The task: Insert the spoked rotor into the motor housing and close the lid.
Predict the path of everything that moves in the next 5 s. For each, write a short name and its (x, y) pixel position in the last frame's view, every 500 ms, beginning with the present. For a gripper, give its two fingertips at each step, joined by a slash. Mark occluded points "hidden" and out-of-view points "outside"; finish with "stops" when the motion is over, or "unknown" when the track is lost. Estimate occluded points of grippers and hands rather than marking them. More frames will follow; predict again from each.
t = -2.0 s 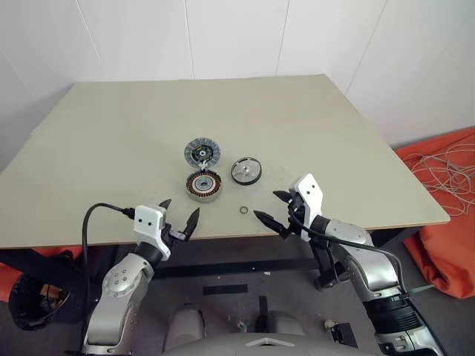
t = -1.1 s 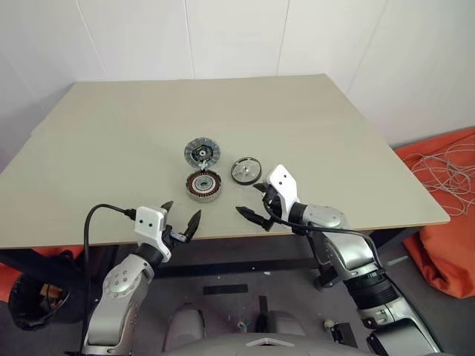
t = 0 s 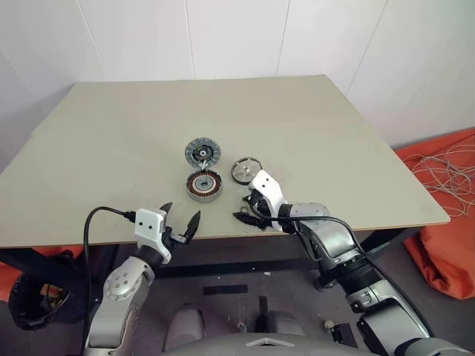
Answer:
small metal bearing ring: (243, 210) (238, 204) (217, 188) (203, 185) stops
right gripper: (242, 199)/(232, 214) (238, 199)/(234, 205) (218, 183)/(213, 190) (203, 182)/(200, 188) (202, 181)/(199, 186) (201, 180)/(199, 185) (200, 176)/(196, 183) (200, 165)/(191, 178) (202, 165)/(199, 170) (203, 166)/(201, 171) (203, 177)/(200, 182)

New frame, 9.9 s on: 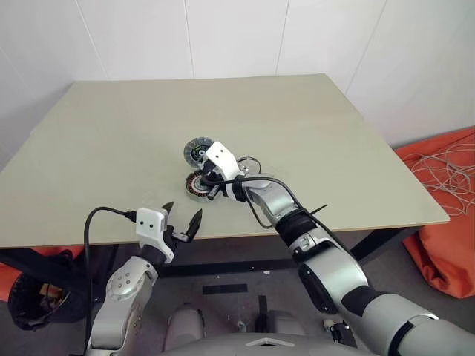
spoked rotor: (246, 171) (246, 171) (246, 171) (246, 171) (246, 171) (244, 169) (241, 165) (243, 167) (258, 169) (231, 177) (206, 180)
right gripper: (203, 177)/(200, 182) (249, 166)/(239, 173) (268, 164)/(252, 171) (257, 166)/(247, 172) (247, 169)/(242, 173) (246, 169)/(243, 171) (251, 165)/(249, 168) (254, 168)/(252, 171) (270, 170)/(268, 173) (246, 178)/(245, 182) (222, 180)/(220, 183)

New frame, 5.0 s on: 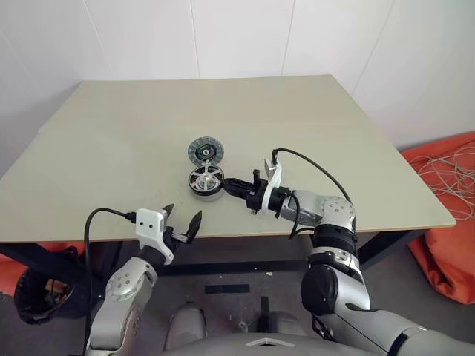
right gripper: (222, 180)/(220, 183) (220, 179)/(219, 182) (218, 177)/(217, 182) (215, 176)/(213, 180) (210, 173)/(208, 177) (206, 171)/(203, 174) (202, 174)/(199, 177) (204, 175)/(202, 179) (206, 177)/(202, 186) (211, 174)/(204, 194) (209, 173)/(207, 197)

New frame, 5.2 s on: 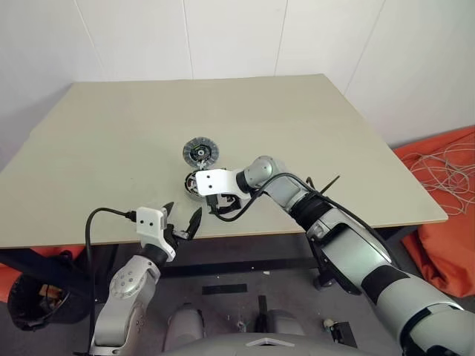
spoked rotor: (203, 183) (203, 181) (213, 177) (238, 171) (246, 179) (245, 182) (241, 183) stops
motor housing with copper coils: (203, 186) (203, 183) (213, 179) (238, 174) (246, 183) (245, 186) (241, 187) stops
round grey motor lid: (201, 153) (203, 159) (218, 152) (251, 148) (265, 158) (265, 164) (260, 167) (260, 168) (261, 168) (256, 171) (242, 180)
right gripper: (208, 173)/(209, 199) (207, 170)/(206, 197) (216, 166)/(214, 192) (236, 159)/(230, 185) (238, 168)/(234, 188) (226, 167)/(223, 179) (209, 159)/(206, 165) (206, 116)/(205, 121) (257, 137)/(258, 148) (263, 168)/(261, 174) (244, 173)/(242, 179)

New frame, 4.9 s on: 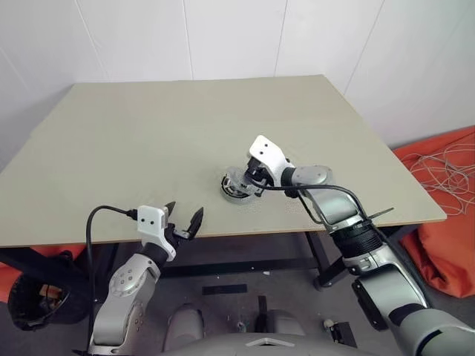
right gripper: (247, 172)/(245, 178) (234, 178)/(232, 183) (235, 168)/(229, 176) (240, 167)/(230, 185) (240, 168)/(231, 190) stops

